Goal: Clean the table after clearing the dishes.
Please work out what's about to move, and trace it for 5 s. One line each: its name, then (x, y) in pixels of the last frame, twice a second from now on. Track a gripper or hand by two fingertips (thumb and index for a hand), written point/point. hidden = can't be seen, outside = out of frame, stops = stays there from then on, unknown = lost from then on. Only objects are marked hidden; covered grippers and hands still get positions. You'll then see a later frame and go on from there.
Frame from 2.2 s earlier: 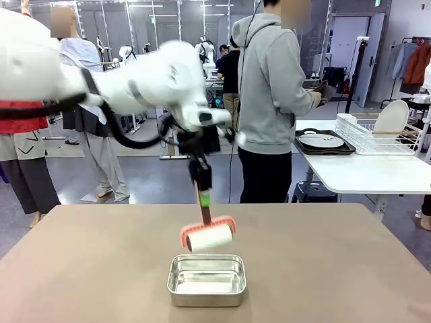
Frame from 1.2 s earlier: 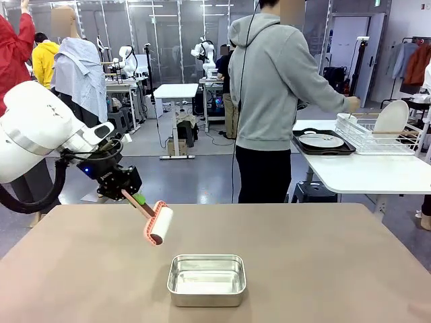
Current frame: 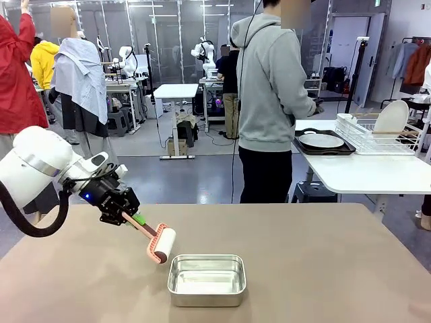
pink lint roller: (156, 240) (157, 244) (137, 242) (101, 241) (74, 221) (46, 201) (61, 190) (75, 179) (89, 168) (171, 183) (196, 215)
white plate: (321, 141) (321, 141) (321, 141) (321, 141) (321, 141) (321, 141) (325, 135) (330, 129) (334, 123) (330, 121) (326, 119)
dark gray dishcloth: (315, 108) (318, 104) (315, 106) (313, 106) (307, 108) (301, 110) (306, 114) (311, 118) (317, 121) (323, 114) (332, 114)
human hand on the left: (312, 105)/(315, 108) (323, 98)/(325, 102) (318, 100)/(320, 104) (315, 100)/(317, 104) (333, 106)/(335, 111) (351, 112)/(354, 117) (345, 113)/(347, 119) (339, 115)/(339, 121) (333, 116)/(332, 123) (334, 115)/(334, 122) (329, 112)/(327, 119)
robot's left gripper: (143, 224)/(139, 228) (143, 231)/(139, 235) (123, 230)/(120, 234) (88, 228)/(84, 232) (54, 222)/(49, 224) (31, 186)/(26, 188) (34, 193)/(28, 195) (33, 191)/(28, 193) (79, 153)/(75, 153) (181, 157)/(179, 153) (191, 201)/(193, 196)

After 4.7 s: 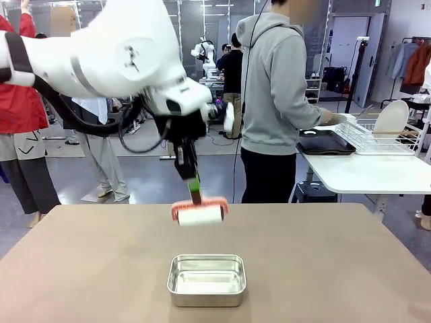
pink lint roller: (198, 205) (195, 221) (199, 236) (203, 253) (209, 266) stops
white plate: (329, 120) (325, 118) (363, 108) (385, 110) (381, 122) (378, 122) stops
dark gray dishcloth: (325, 114) (337, 113) (316, 116) (304, 118) hidden (302, 123) (304, 127) stops
human hand on the left: (331, 113)/(329, 120) (327, 111)/(326, 118) (367, 97)/(368, 102) (394, 93)/(395, 98) (396, 101)/(397, 108) (361, 123)/(361, 129) (293, 165)/(288, 168) (282, 167)/(278, 168) (284, 166)/(279, 168) (248, 176)/(242, 180) (206, 186)/(202, 191)
human hand on the right: outside outside outside outside outside outside (296, 124)/(302, 124) outside outside (274, 154)/(273, 161) (260, 173)/(261, 178)
robot's left gripper: (195, 187)/(196, 182) (193, 202)/(194, 197) (196, 211)/(198, 205) (203, 239)/(204, 235) (208, 249)/(208, 243) (205, 249)/(206, 232) (204, 246)/(205, 226) (205, 246)/(205, 227) (205, 246)/(205, 227) (196, 198)/(189, 191) (84, 162)/(75, 178)

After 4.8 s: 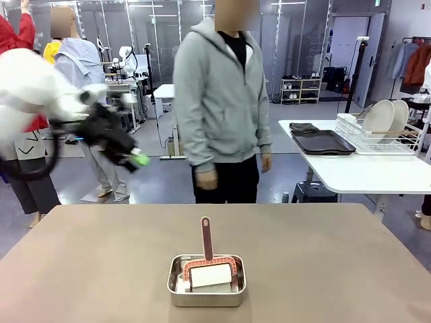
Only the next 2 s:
human hand on the left: (215, 184)/(210, 190) (193, 188)/(189, 194) (171, 191)/(168, 198) (182, 198)/(179, 205) (180, 199)/(176, 206)
human hand on the right: (264, 166)/(264, 172) (255, 182)/(257, 187) (246, 199)/(250, 203) (257, 202)/(261, 208) (256, 203)/(259, 209)
robot's left gripper: (138, 162)/(129, 171) (7, 177)/outside outside outside outside

